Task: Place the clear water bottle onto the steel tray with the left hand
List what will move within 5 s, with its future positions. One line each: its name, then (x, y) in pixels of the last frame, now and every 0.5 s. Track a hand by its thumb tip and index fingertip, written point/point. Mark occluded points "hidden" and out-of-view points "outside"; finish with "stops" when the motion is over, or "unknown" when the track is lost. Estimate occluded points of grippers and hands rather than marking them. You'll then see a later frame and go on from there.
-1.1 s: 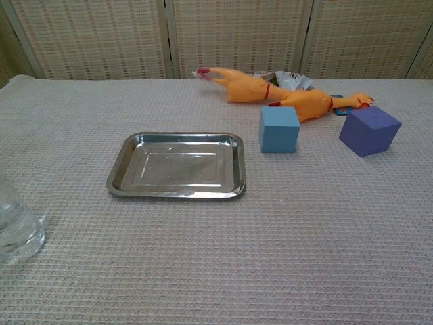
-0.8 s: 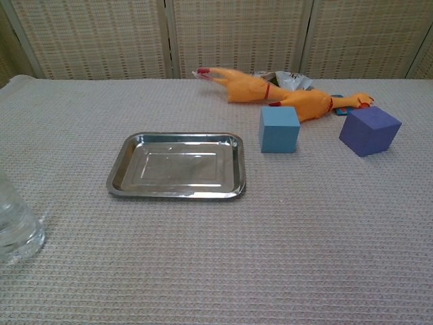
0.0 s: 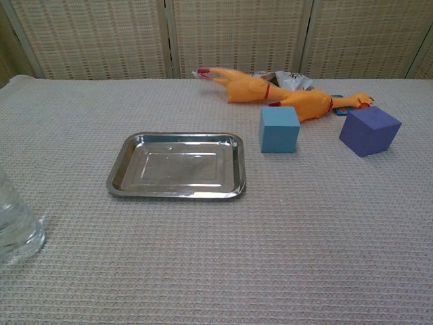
clear water bottle: (5, 210) (9, 198) (10, 198) (10, 195) (3, 159) (3, 150) (0, 135) (1, 93) (5, 125) (15, 111) (63, 102)
left robot hand: outside (0, 227)/(30, 165) (7, 226)/(39, 167) (7, 222)/(29, 180) (0, 169)/(4, 131) (0, 154)/(0, 120) outside outside (0, 132)/(6, 95) (21, 131)/(28, 96) (78, 134)/(79, 100)

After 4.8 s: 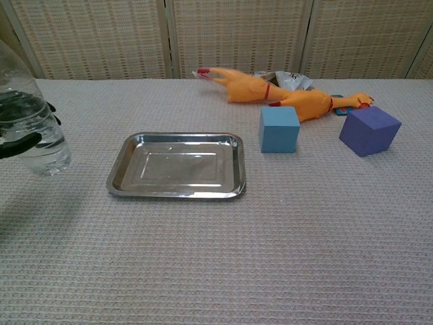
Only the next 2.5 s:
clear water bottle: (26, 105) (118, 97) (164, 116) (162, 125) (158, 124) (157, 123)
left robot hand: (41, 136)/(45, 102) (135, 130)/(130, 96) (177, 147)/(172, 116) (173, 154)/(169, 122) (167, 159)/(165, 114) (140, 156)/(143, 102)

